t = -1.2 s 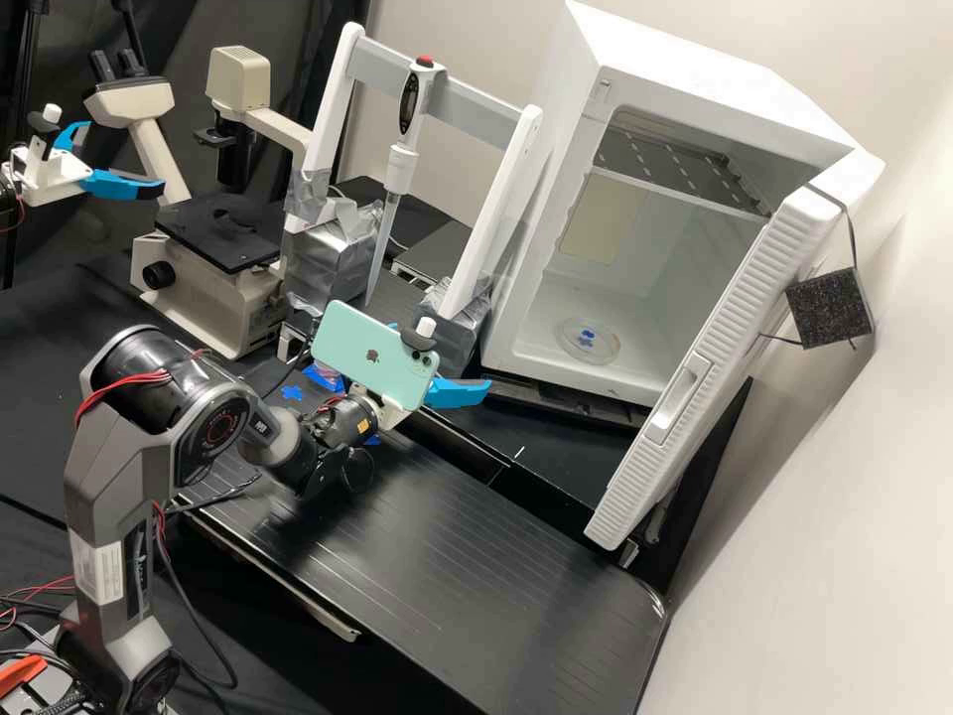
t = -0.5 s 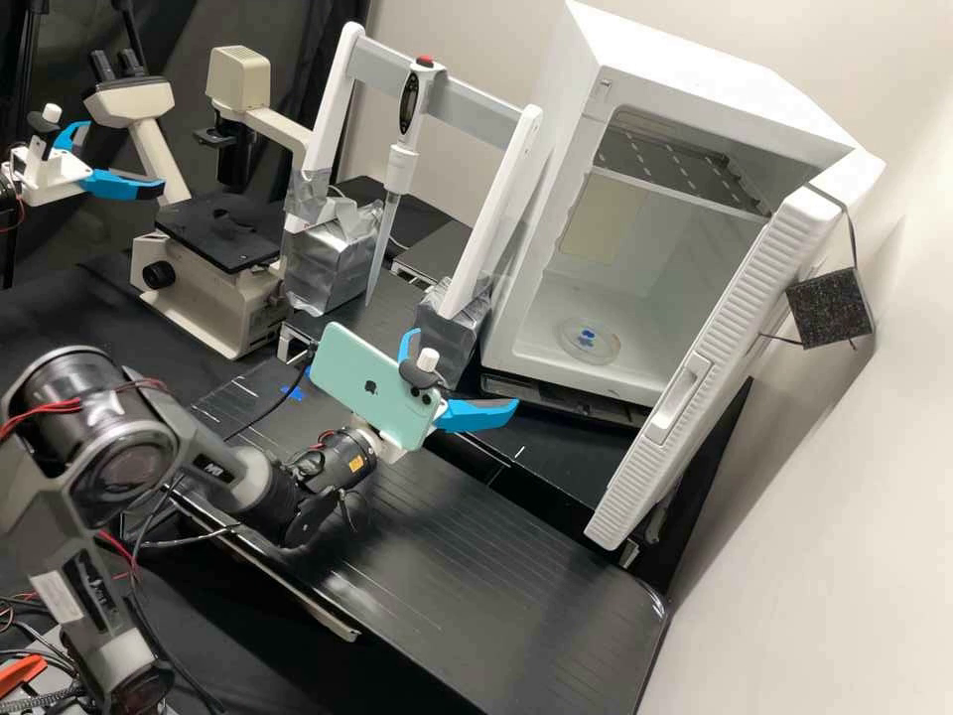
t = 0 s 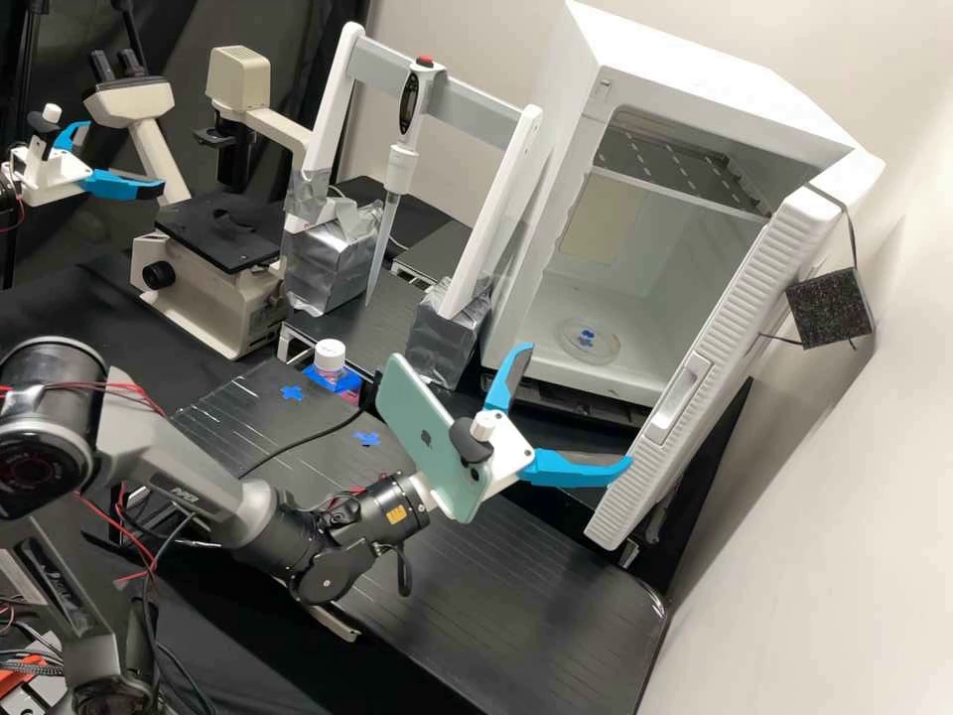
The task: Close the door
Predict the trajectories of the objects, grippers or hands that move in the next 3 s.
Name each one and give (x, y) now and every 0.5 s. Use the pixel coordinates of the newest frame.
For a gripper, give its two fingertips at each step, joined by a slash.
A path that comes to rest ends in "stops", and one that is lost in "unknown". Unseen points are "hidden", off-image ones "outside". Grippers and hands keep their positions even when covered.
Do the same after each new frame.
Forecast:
white incubator door: (739, 343) (739, 343) (733, 338) (721, 328) (701, 303) (681, 279) (666, 259)
robot's right gripper: (618, 467)/(510, 340) (683, 525)/(588, 388) (675, 518)/(578, 389) (634, 488)/(530, 368) (560, 382)/(432, 298) (542, 354)/(409, 283) (551, 387)/(432, 294)

